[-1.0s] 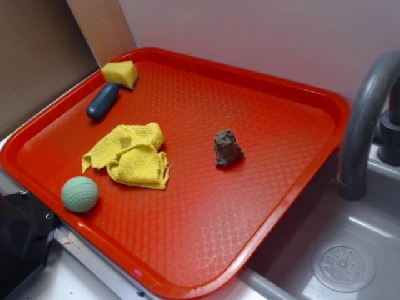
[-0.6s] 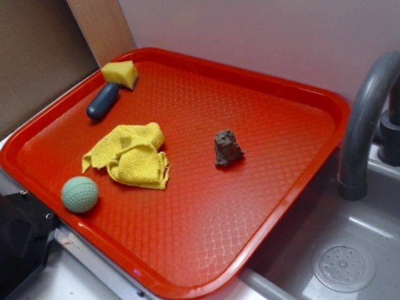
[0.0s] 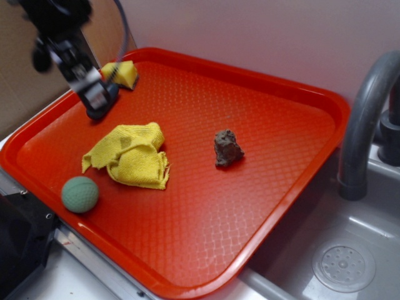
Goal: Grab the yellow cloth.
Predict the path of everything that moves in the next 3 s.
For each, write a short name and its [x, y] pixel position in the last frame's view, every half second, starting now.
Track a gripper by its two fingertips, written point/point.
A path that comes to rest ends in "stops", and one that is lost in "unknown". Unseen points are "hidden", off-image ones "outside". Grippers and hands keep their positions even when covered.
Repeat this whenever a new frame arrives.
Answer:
yellow cloth: [130, 155] [130, 157] [128, 155] [125, 149] [122, 143] [117, 136] [95, 91]
robot's right gripper: [89, 76]/[107, 96] [128, 132]/[143, 159] [130, 138]/[142, 156] [122, 135]/[129, 146] [107, 115]/[112, 121] [99, 108]/[104, 114] [44, 31]/[54, 33]

